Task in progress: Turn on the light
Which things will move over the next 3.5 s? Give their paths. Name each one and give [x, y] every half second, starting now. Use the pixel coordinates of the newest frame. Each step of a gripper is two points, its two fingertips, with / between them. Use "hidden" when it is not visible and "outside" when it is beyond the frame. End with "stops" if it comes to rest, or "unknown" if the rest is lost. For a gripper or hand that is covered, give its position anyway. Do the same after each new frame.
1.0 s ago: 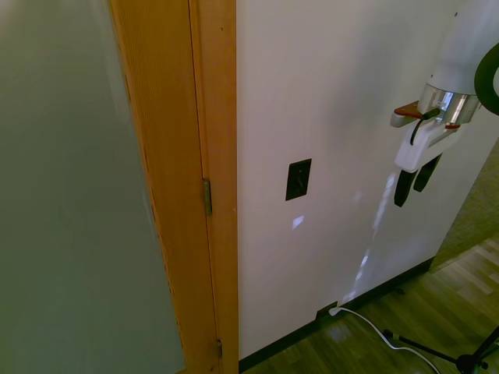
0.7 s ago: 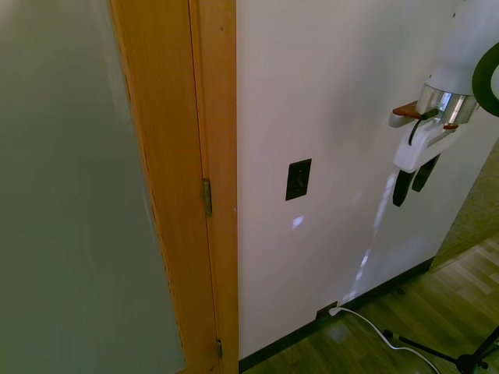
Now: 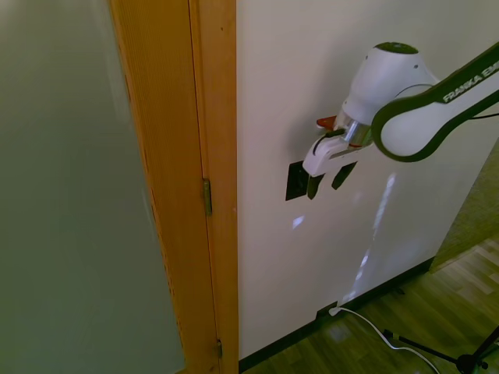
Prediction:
robot gripper: [310, 199]/[334, 189] [296, 192]/[323, 185] [295, 192]/[317, 186] [297, 189]/[312, 185] [299, 186]/[307, 184] [300, 184]/[303, 183] stops

